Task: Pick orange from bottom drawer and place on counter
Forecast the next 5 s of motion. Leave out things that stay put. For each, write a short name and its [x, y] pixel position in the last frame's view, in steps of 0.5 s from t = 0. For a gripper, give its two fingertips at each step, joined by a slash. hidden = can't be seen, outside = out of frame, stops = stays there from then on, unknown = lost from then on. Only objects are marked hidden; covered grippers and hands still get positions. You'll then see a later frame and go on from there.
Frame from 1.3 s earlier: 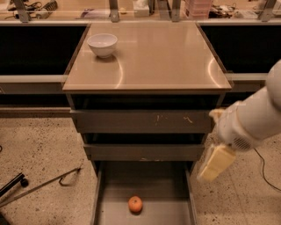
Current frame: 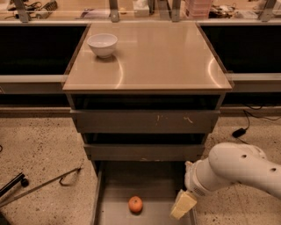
robot gripper: [173, 217]/[187, 163] [162, 222]/[176, 173] [157, 221]/[172, 175] [154, 221]/[170, 175] [145, 223]/[162, 181] [137, 223]/[154, 187] [134, 223]/[151, 189] [132, 223]/[149, 190] [127, 223]/[145, 189] [125, 222]/[143, 189] [124, 221]/[142, 189]

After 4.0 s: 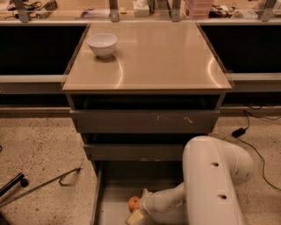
orange: [135, 204] [135, 204] [135, 204] [135, 204] [135, 204] [135, 204] [135, 204] [135, 204] [135, 205] [134, 204] [133, 193]
robot gripper: [127, 223]/[145, 189] [125, 222]/[143, 189] [124, 221]/[142, 189] [124, 221]/[140, 190] [123, 221]/[139, 190] [123, 220]/[138, 191] [124, 219]/[137, 191] [125, 217]/[136, 193] [126, 214]/[134, 195] [126, 211]/[133, 195] [125, 198]/[132, 184]

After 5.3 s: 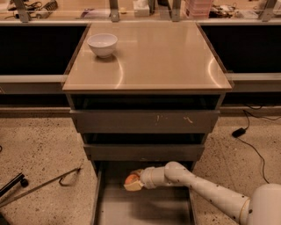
orange: [133, 182] [131, 176] [131, 175] [133, 168] [130, 154] [132, 153] [133, 144] [134, 109] [132, 73] [132, 58] [132, 54]
robot gripper: [125, 187]/[130, 173] [122, 183]/[127, 168] [122, 181]/[127, 166] [124, 176]/[128, 158] [121, 163]/[123, 143] [123, 161]/[125, 142] [124, 152]/[126, 133] [124, 118]/[127, 96] [121, 84]/[124, 59] [120, 71]/[123, 43] [120, 66]/[124, 40]

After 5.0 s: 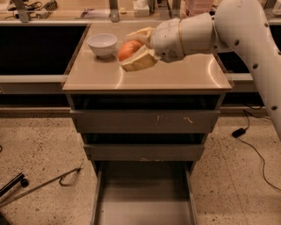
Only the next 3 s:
orange: [132, 54] [137, 38] [146, 40] [151, 56] [151, 65] stops
robot gripper: [120, 66]/[124, 40] [127, 48]/[130, 26] [136, 47]/[140, 30] [141, 61]/[145, 46] [142, 69]/[146, 55] stops

